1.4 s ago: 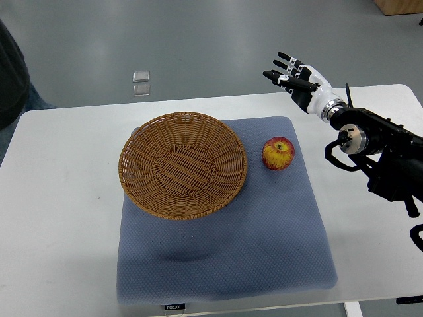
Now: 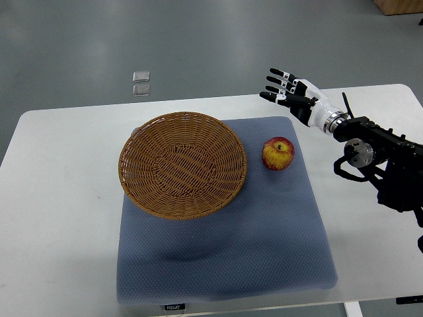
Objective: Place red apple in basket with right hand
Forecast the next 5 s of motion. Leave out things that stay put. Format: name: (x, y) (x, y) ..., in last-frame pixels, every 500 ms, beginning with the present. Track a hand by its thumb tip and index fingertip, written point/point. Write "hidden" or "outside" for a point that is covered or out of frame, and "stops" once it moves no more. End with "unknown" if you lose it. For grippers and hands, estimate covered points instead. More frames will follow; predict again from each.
red apple: (278, 153) (278, 153) (278, 153) (278, 153) (278, 153) (277, 150) (259, 117) (193, 137) (174, 164) (175, 169) (176, 168)
white and black robot hand: (261, 94)/(270, 70) (268, 113)/(268, 80) (273, 131)/(267, 94) (278, 147)/(266, 112) (283, 163)/(265, 129) (282, 163)/(265, 133) (264, 131)/(249, 100) (202, 150)/(178, 121) (185, 177)/(157, 151) (189, 175)/(156, 144) (215, 120)/(204, 80)

